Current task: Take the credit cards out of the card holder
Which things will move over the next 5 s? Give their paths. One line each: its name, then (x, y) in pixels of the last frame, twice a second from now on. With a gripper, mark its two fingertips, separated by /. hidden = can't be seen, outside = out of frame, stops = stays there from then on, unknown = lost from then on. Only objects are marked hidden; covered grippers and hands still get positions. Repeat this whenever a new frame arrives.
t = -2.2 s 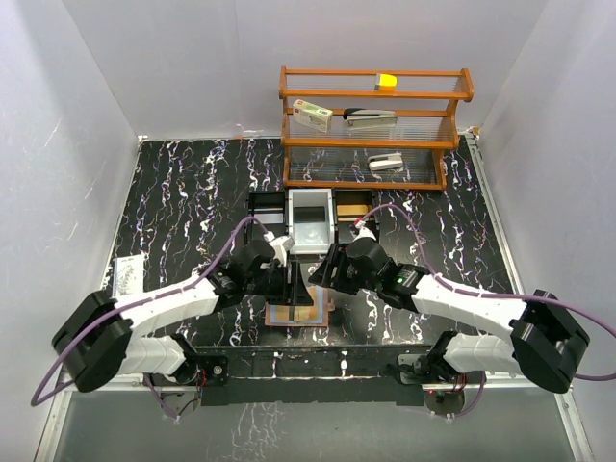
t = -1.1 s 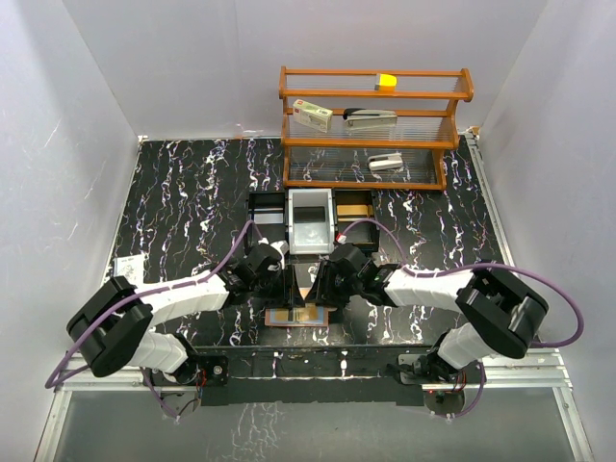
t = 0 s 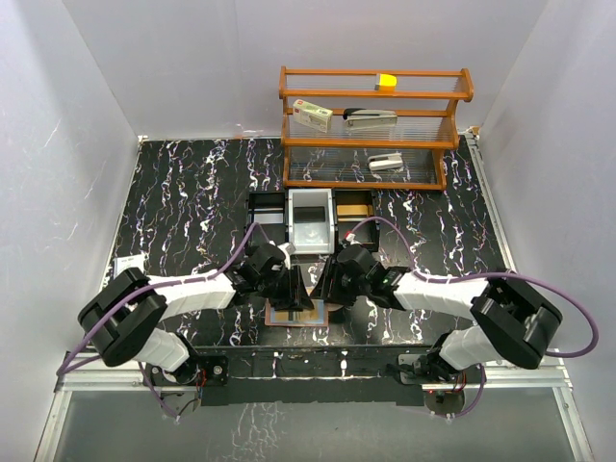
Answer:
robot's left gripper: (302, 307)/(312, 305) (292, 307)/(302, 305) (296, 306)/(305, 304) (296, 305)/(299, 304) (293, 305)/(298, 304) (297, 306)/(303, 304) (297, 306)/(299, 306) (292, 306)/(293, 306) (292, 306)/(294, 305) (296, 307)/(297, 306) (298, 307)/(300, 307)
robot's right gripper: (311, 295)/(324, 299) (303, 296)/(315, 299) (304, 300)/(318, 304) (305, 300)/(318, 304) (305, 300)/(318, 304) (305, 300)/(318, 304) (305, 299)/(318, 303) (307, 299)/(320, 303) (304, 303)/(315, 306) stops

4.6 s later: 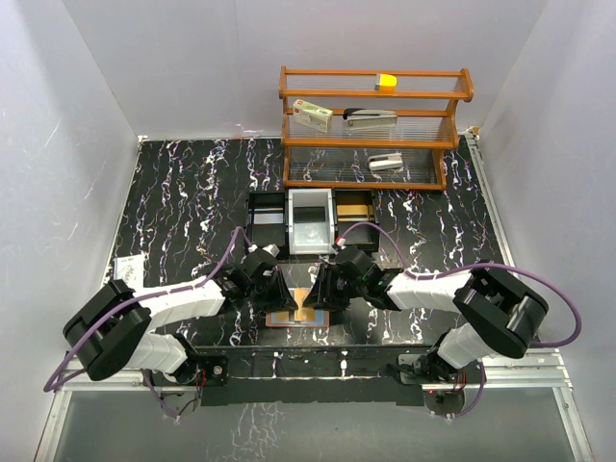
orange credit card: (304, 304) (305, 304) (310, 305) (311, 305) (311, 305) (309, 305) (301, 303) (305, 296) (308, 289) (310, 276) (317, 277)
robot's left gripper: (296, 307)/(298, 306) (298, 307)/(300, 307) (303, 306)/(304, 306) (303, 307)/(304, 306) (304, 307)/(305, 307) (303, 306)/(304, 306) (296, 304)/(298, 304) (295, 300)/(296, 300) (299, 291)/(300, 290) (302, 278)/(303, 278) (307, 279)/(308, 279)
robot's right gripper: (304, 303)/(314, 306) (306, 303)/(315, 306) (305, 301)/(314, 304) (305, 301)/(314, 304) (305, 301)/(314, 304) (311, 299)/(321, 302) (311, 299)/(321, 302) (305, 296)/(318, 299) (308, 287)/(322, 293) (311, 279)/(321, 284) (314, 279)/(317, 282)

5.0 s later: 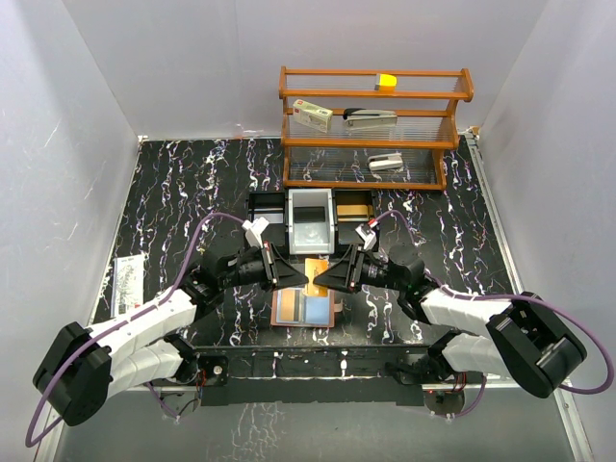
orange credit card: (317, 277) (320, 273) (336, 258) (363, 222) (368, 201) (351, 210) hidden hidden hidden hidden hidden
robot's left gripper: (308, 279)/(308, 278) (300, 280)/(309, 273) (275, 271)/(299, 263) (234, 256)/(269, 254) (215, 250)/(252, 251) (196, 263)/(232, 256) stops
robot's right gripper: (314, 279)/(316, 281) (319, 275)/(319, 276) (333, 261)/(334, 261) (362, 224)/(363, 224) (368, 204)/(370, 203) (357, 215)/(359, 212) (353, 214)/(354, 212) (351, 210)/(352, 208) (349, 213)/(350, 209) (353, 218)/(357, 206) (353, 221)/(359, 203)

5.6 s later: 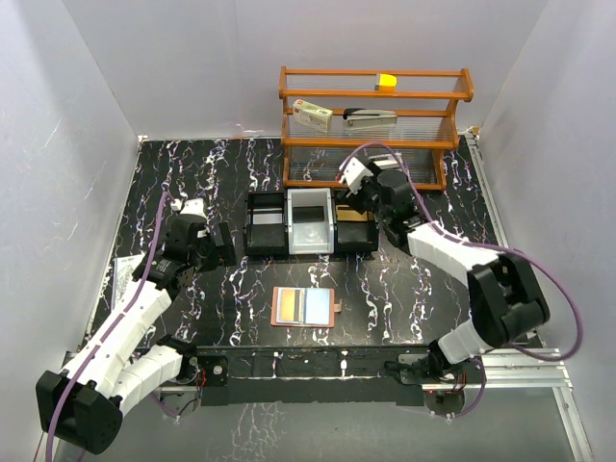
robot's left gripper: (198, 258)/(233, 252) (199, 257)/(234, 252) (204, 258)/(238, 253) (228, 269)/(257, 261) (250, 278)/(272, 269) (262, 287)/(275, 281) (276, 300)/(285, 297) (281, 304)/(289, 301) (283, 305)/(287, 303) stops
robot's right gripper: (351, 190)/(367, 173) (354, 184)/(389, 178) (328, 253)/(349, 257) (315, 284)/(331, 290) (298, 307)/(307, 311) (295, 305)/(302, 307) (296, 303)/(303, 306) (298, 302)/(305, 305) (299, 304)/(303, 305) (301, 304)/(304, 306) (306, 303)/(307, 303)

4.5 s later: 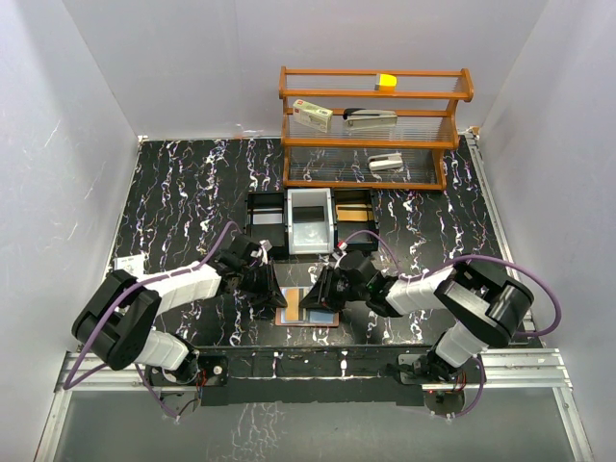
orange card with black stripe: (296, 304) (298, 304) (303, 304) (309, 304) (310, 304) (309, 304) (308, 303) (309, 303) (311, 303) (312, 303) (320, 300)
robot's left gripper: (282, 305)/(285, 304) (282, 305)/(285, 304) (283, 305)/(285, 304) (283, 305)/(285, 304) (277, 302)/(286, 300) (295, 302)/(301, 301) (295, 305)/(297, 305) stops
robot's right gripper: (300, 304)/(304, 306) (306, 303)/(307, 304) (312, 304)/(313, 305) (318, 305)/(319, 306) (319, 304)/(320, 305) (318, 304)/(319, 305) (313, 299)/(317, 301) (313, 301)/(314, 301) (314, 300)/(317, 302) (312, 300)/(314, 301) (322, 297)/(323, 297)

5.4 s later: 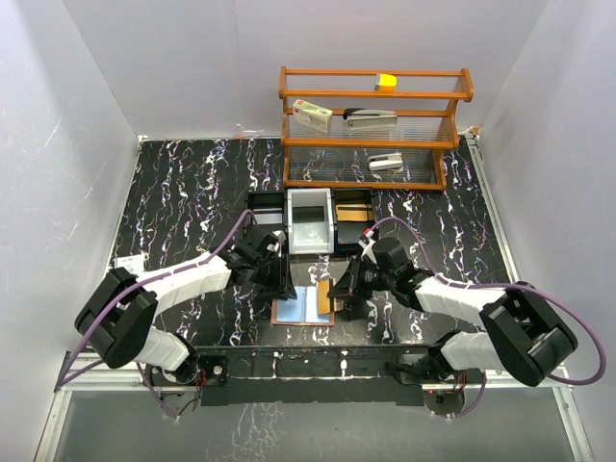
orange card with black stripe: (326, 296) (328, 293) (334, 284) (348, 252) (357, 234) (351, 216) (349, 213) hidden (351, 212) hidden hidden
robot's left gripper: (287, 298)/(296, 297) (298, 304)/(306, 303) (289, 301)/(298, 301) (275, 289)/(289, 291) (238, 266)/(272, 268) (200, 259)/(237, 255) (204, 260)/(241, 259) stops
robot's right gripper: (328, 293)/(329, 294) (329, 289)/(331, 289) (334, 282)/(335, 283) (352, 249)/(354, 248) (360, 239)/(361, 237) (365, 219)/(366, 217) (352, 207)/(353, 205) (356, 205)/(356, 203) (350, 199)/(351, 197) (348, 205)/(349, 203) (347, 209)/(349, 203)

